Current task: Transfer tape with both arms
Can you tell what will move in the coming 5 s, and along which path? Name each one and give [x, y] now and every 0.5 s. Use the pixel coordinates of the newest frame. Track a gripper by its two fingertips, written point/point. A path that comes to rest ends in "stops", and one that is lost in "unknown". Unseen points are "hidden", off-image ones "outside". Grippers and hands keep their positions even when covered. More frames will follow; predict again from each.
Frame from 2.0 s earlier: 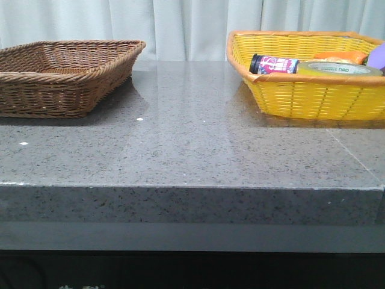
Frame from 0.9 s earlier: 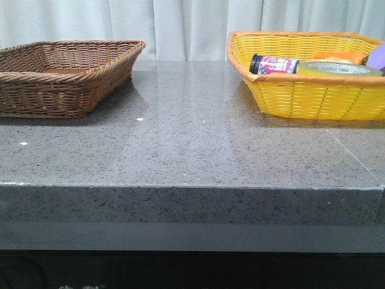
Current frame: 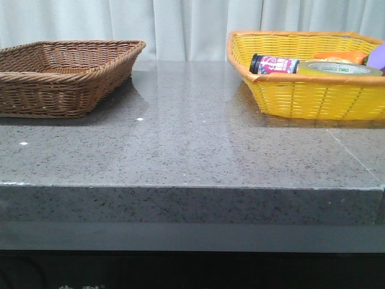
yellow tape roll: [340, 82] [340, 82] [340, 82] [340, 82] [340, 82] [340, 80] [339, 70] [338, 60] [316, 14] [195, 32] [168, 117]
robot's right gripper: outside outside outside outside outside [295, 48]/[333, 54] [297, 71]/[316, 74] [303, 57]/[316, 59] outside [150, 1]/[167, 4] [132, 99]/[148, 98]

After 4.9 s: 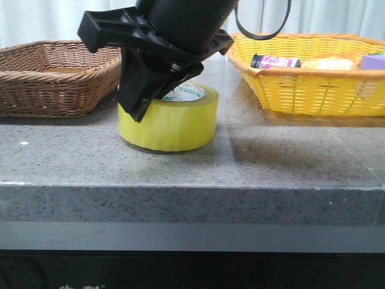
robot's left gripper: outside outside outside outside outside outside [35, 41]/[78, 29] [118, 70]/[158, 60] [120, 82]/[157, 78] [124, 105]/[159, 103] [133, 101]/[145, 101]
robot's right gripper: [132, 100]/[148, 98] [122, 57]/[152, 58] outside outside outside stops

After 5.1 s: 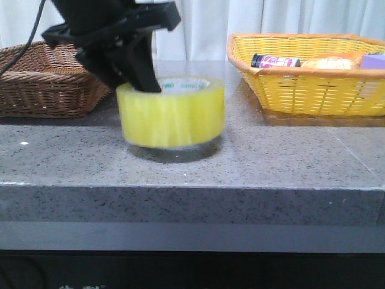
yellow tape roll: [171, 113] [149, 10] [47, 24] [45, 74] stops
robot's left gripper: [133, 93]/[145, 92] outside [9, 10]/[21, 9] [8, 58]/[26, 57] outside outside outside stops

